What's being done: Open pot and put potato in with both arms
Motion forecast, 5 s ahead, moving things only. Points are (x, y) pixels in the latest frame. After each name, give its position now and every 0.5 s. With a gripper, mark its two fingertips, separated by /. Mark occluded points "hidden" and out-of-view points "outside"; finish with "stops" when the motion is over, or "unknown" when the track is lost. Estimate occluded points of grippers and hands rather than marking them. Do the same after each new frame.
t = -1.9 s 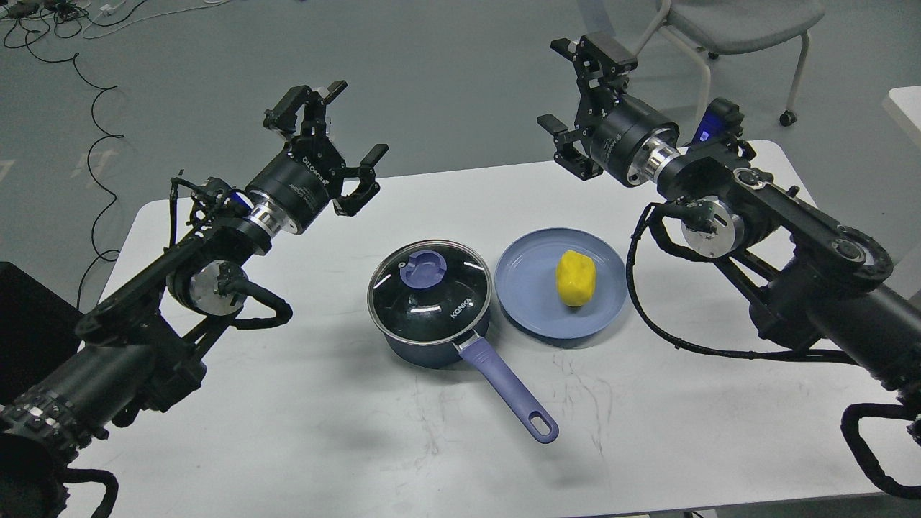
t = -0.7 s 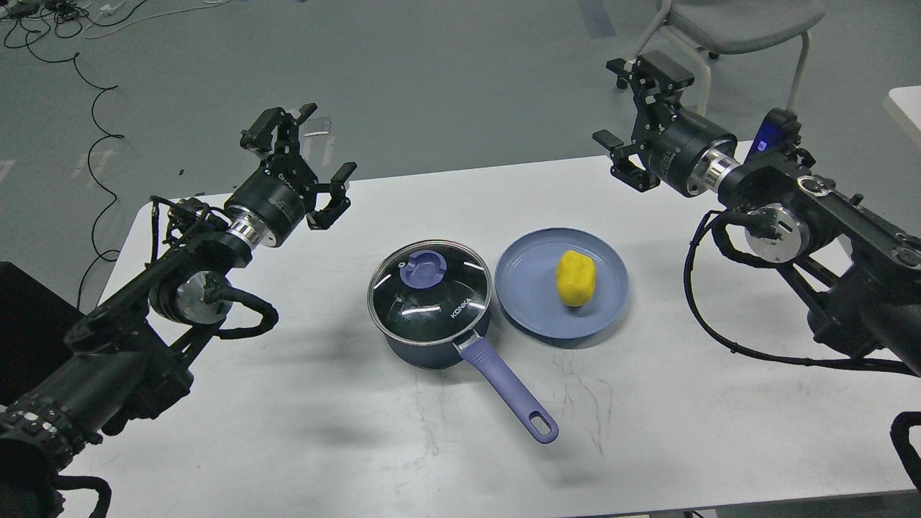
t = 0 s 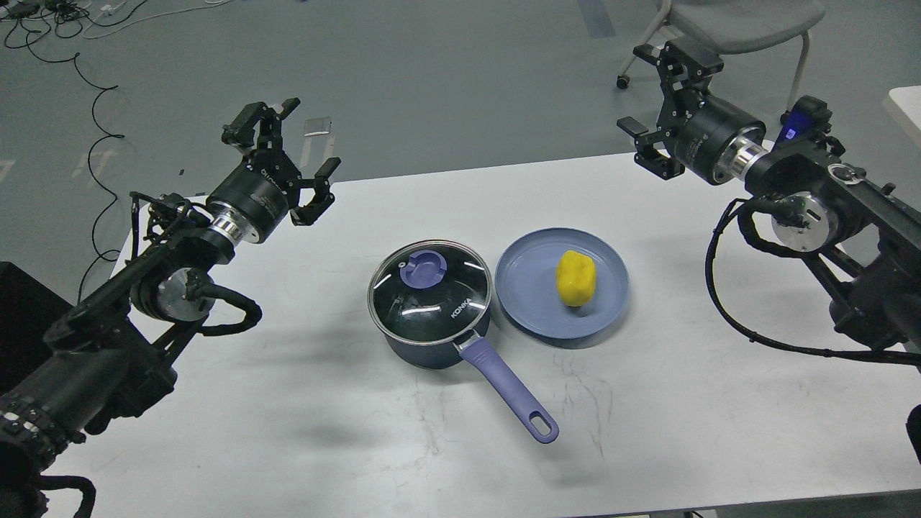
robot's left gripper: (295, 100)/(335, 154) (247, 36)/(294, 96) (295, 70)/(274, 98) (408, 248)/(371, 204) (440, 270)/(407, 221) (444, 287)/(412, 241) (458, 289)/(425, 243) (462, 296)/(431, 250) (466, 297)/(434, 252) (460, 293)/(428, 250) (450, 290)/(418, 251)
robot's right gripper: (634, 48)/(616, 116) (633, 43)/(616, 112) (658, 45)/(638, 113) (683, 47)/(661, 114) (687, 45)/(664, 113) (696, 45)/(671, 112) (705, 42)/(681, 109) stops

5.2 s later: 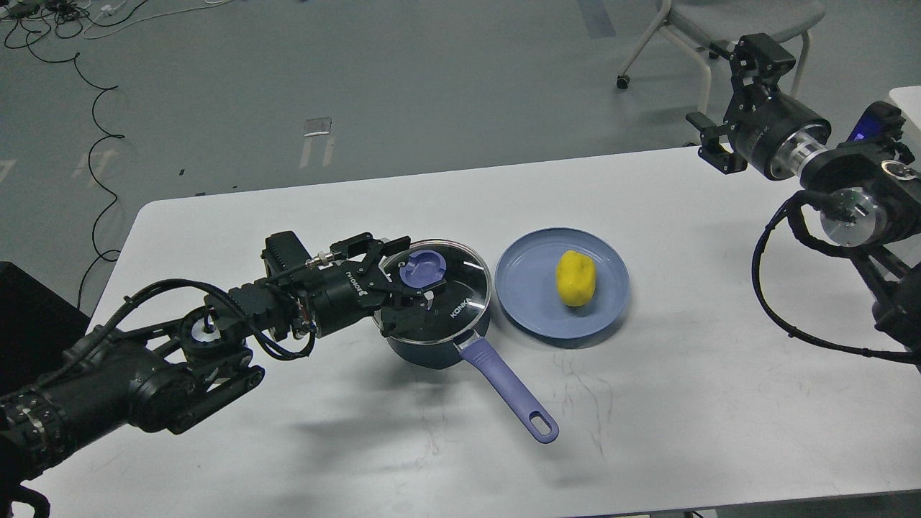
glass pot lid with blue knob: (430, 291) (429, 289) (430, 289) (426, 282) (390, 250) (299, 247) (264, 298) (254, 327) (263, 327) stops
robot's left gripper: (450, 290)/(420, 252) (451, 287)/(426, 254) (450, 280)/(435, 259) (445, 276)/(429, 255) (418, 240)/(401, 219) (311, 226)/(291, 210) (281, 285)/(260, 271) (272, 307)/(249, 294) (282, 305)/(255, 293) (290, 309)/(247, 290) (266, 150)/(224, 157)
robot's right gripper: (713, 41)/(688, 109) (714, 41)/(689, 109) (718, 42)/(693, 110) (721, 42)/(696, 109) (719, 43)/(695, 111) (714, 42)/(691, 109) (706, 46)/(685, 112) (708, 45)/(686, 112) (714, 42)/(692, 109) (719, 40)/(697, 108) (684, 38)/(670, 105)

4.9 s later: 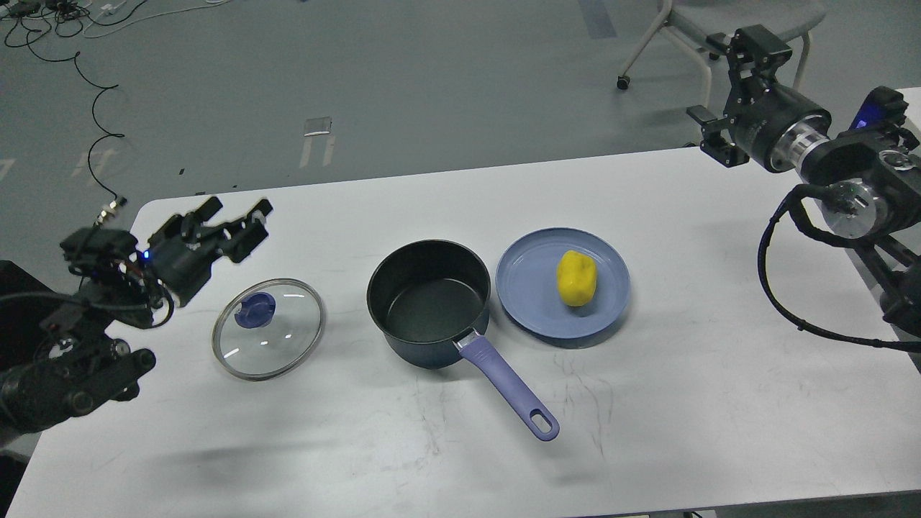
yellow potato: (576, 278) (576, 278) (576, 278) (576, 278) (576, 278) (573, 274) (569, 268) (471, 219) (434, 275) (430, 293) (437, 295)
robot's left gripper: (274, 206)/(229, 203) (242, 3)/(245, 61) (219, 37)/(225, 94) (192, 62)/(200, 115) (193, 73)/(201, 125) (199, 79)/(205, 131) (202, 80)/(208, 131) (199, 77)/(206, 129) (197, 78)/(203, 129) (187, 60)/(199, 114) (275, 26)/(302, 85)
robot's right gripper: (707, 35)/(687, 103) (599, 124)/(641, 144) (572, 236)/(621, 239) (556, 259)/(607, 263) (548, 265)/(593, 269) (545, 277)/(580, 277) (555, 269)/(564, 269) (465, 210)/(475, 208) (411, 277)/(455, 265) (396, 205)/(453, 208) (545, 14)/(556, 77)

